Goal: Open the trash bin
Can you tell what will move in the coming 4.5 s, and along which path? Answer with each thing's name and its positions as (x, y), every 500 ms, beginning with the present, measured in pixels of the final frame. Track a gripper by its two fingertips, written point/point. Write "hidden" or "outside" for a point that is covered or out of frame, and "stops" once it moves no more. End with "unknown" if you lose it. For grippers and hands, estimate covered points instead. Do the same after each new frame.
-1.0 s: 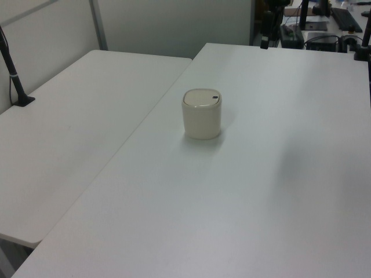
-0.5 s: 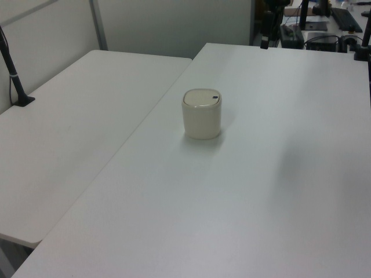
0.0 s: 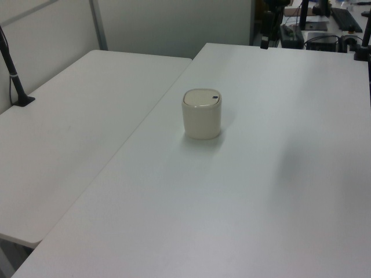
gripper: (272, 41)/(264, 48) (269, 42)/(267, 50) (254, 53)/(253, 57) (223, 64)/(223, 64) (211, 89)/(211, 89) (211, 97)/(211, 97) (213, 91)/(212, 92) (235, 65)/(224, 73) (262, 49)/(249, 59) (273, 40)/(263, 50)

